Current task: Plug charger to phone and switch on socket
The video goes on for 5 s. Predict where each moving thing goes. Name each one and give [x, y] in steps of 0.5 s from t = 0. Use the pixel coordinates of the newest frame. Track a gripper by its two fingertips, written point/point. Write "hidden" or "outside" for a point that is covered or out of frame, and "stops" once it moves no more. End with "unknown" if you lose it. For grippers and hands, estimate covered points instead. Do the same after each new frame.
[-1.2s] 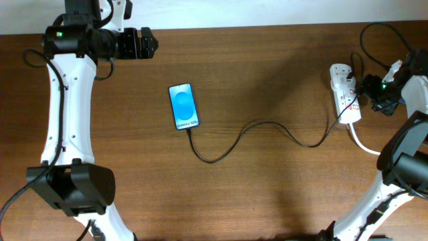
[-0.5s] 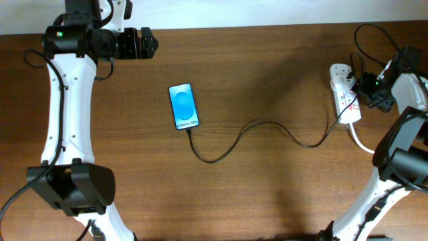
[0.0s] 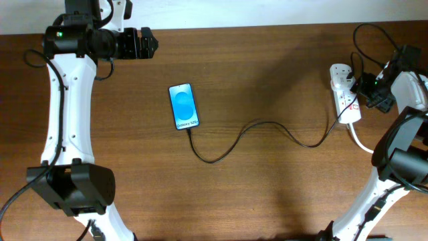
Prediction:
robot's left gripper: [126, 47]/[157, 45] [126, 47]/[157, 45] [126, 47]/[157, 45] [126, 47]/[157, 45] [126, 47]/[157, 45] [125, 47]/[156, 45] [125, 47]/[156, 45] [125, 47]/[156, 45] [125, 47]/[156, 45] [124, 47]/[155, 45] [110, 27]/[145, 27]
robot's right gripper: [352, 91]/[372, 104] [349, 94]/[372, 109] [376, 72]/[404, 90] [320, 64]/[355, 66] [323, 67]/[359, 69] [318, 81]/[361, 72] [307, 135]/[346, 129] [301, 147]/[337, 142] stops

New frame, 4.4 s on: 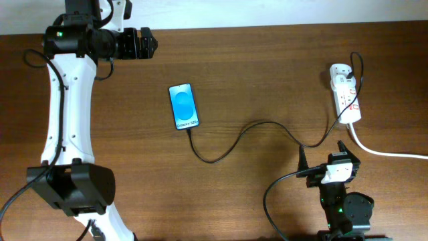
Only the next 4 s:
robot's left gripper: [125, 47]/[156, 45] [113, 33]/[147, 31] [100, 50]/[139, 53] [85, 104]/[128, 103] [96, 145]/[136, 142] [100, 154]/[137, 151] stops

